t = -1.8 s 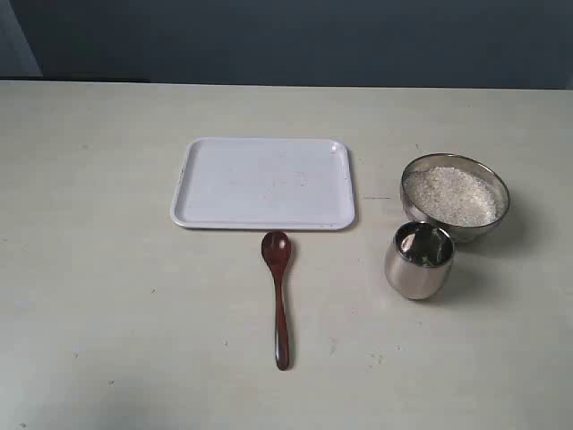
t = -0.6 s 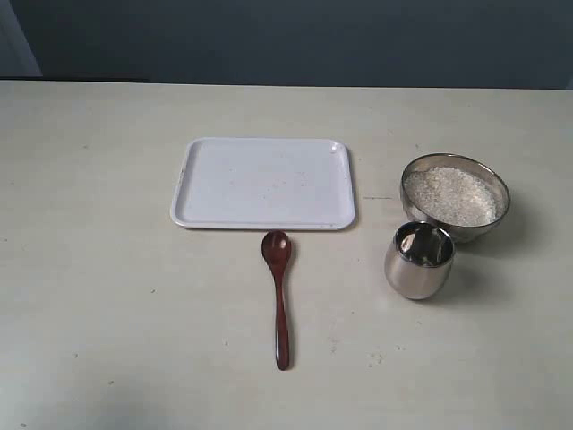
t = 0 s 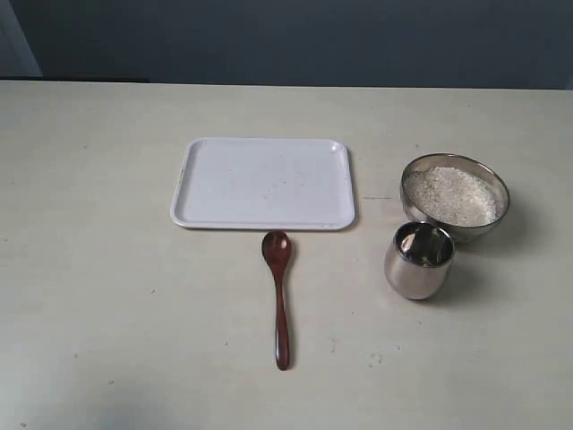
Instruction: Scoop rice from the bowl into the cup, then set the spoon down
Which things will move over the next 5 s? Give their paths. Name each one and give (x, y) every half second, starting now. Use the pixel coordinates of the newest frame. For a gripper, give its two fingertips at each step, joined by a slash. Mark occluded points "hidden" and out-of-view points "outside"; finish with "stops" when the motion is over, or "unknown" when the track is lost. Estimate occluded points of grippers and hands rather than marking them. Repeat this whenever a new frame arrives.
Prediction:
dark red wooden spoon: (278, 294) (278, 294) (278, 294) (278, 294) (278, 294) (278, 294) (278, 294) (278, 294) (280, 295) (301, 237) (352, 207)
robot's right gripper: outside outside outside outside (424, 231)/(424, 231) (286, 249)/(286, 249) (263, 284)/(283, 277) (259, 316)/(301, 305) (264, 335)/(290, 327) (282, 299)/(295, 288) (438, 160)/(453, 147)

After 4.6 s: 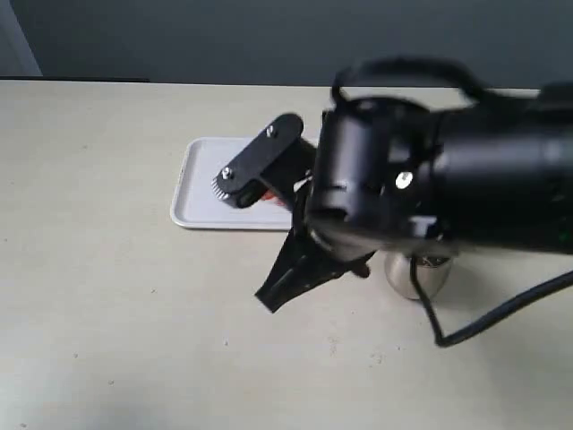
dark red wooden spoon: (306, 222) (364, 203) (421, 185) (479, 166) (509, 184) (509, 208) (496, 215) (484, 213) (476, 211) (474, 217) (478, 230)
robot's right gripper: (313, 256)/(326, 243) (463, 153)/(479, 141) (500, 181)/(512, 169) (502, 189)/(513, 176) (536, 204)/(544, 190) (535, 225)/(543, 211) (518, 238)/(526, 225) (504, 234)/(514, 223) (481, 242)/(493, 232) (488, 229)/(502, 221) (493, 263)/(507, 256)

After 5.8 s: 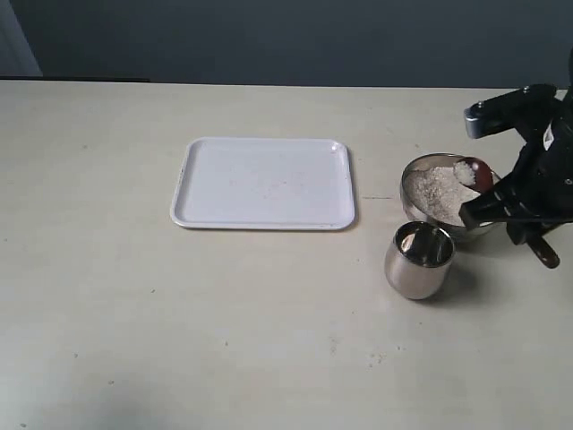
dark red wooden spoon: (502, 208) (515, 213) (511, 240) (507, 253) (503, 247) (499, 239) (494, 232) (495, 233) (496, 234) (496, 228) (496, 227)
robot's right gripper: (513, 238)/(529, 233) (521, 245)/(538, 240) (529, 261)/(546, 256) (538, 318)/(555, 312) (532, 283)/(548, 276) (525, 289)/(540, 280) (527, 281)/(540, 269) (532, 282)/(544, 267) (538, 279)/(549, 264) (544, 270)/(555, 254) (541, 278)/(552, 263)

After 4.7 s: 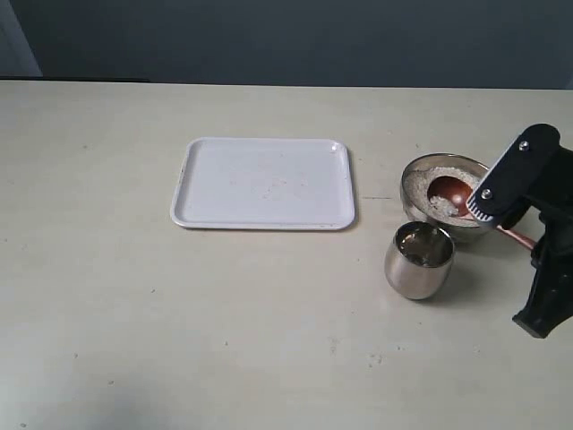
dark red wooden spoon: (496, 227) (496, 227) (496, 227) (489, 227) (492, 229) (492, 239) (485, 228) (432, 180) (300, 159) (285, 158) (273, 172)
robot's right gripper: (543, 268)/(554, 253) (543, 275)/(554, 260) (546, 266)/(556, 250) (535, 267)/(544, 250) (546, 266)/(554, 248) (543, 272)/(550, 253) (542, 267)/(549, 249) (475, 219)/(485, 202) (339, 193)/(346, 179) (299, 162)/(308, 152) (292, 191)/(308, 174)

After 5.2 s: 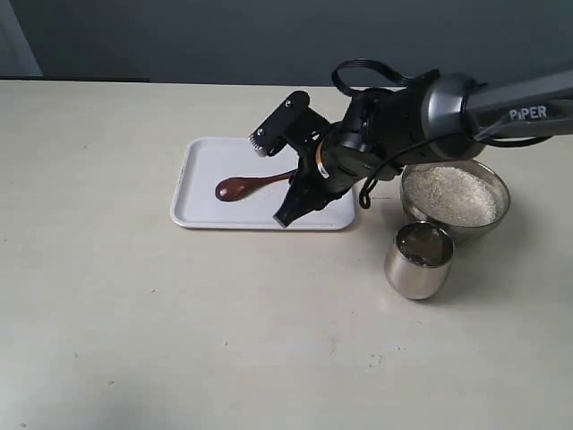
robot's right gripper: (302, 194)/(318, 177) (317, 173)/(335, 156) (378, 141)/(379, 140) (472, 31)/(472, 31) outside outside outside outside outside outside outside

